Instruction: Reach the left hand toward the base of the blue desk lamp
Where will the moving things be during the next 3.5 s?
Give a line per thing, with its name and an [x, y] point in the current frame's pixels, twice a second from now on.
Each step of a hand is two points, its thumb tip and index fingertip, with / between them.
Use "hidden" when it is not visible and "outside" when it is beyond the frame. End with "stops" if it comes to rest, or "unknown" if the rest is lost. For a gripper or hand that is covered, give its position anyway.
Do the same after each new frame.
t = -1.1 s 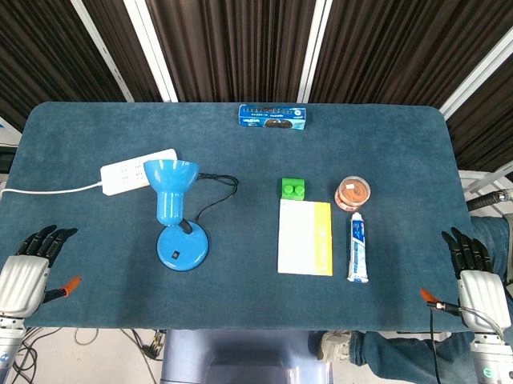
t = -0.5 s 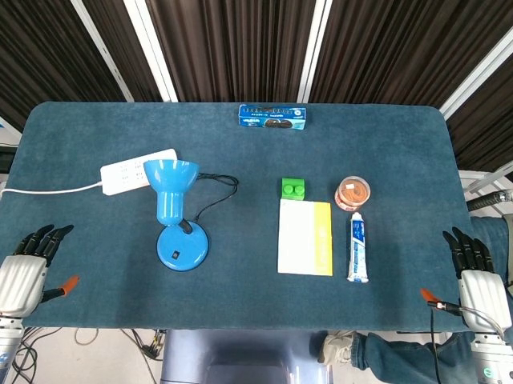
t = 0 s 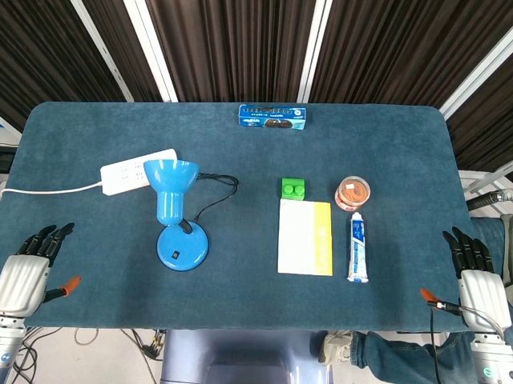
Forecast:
left robot hand: [80, 278]/[74, 224] [109, 272]/[123, 232] [141, 282]/[160, 251] [150, 282]/[169, 253] [155, 282]/[177, 254] stops

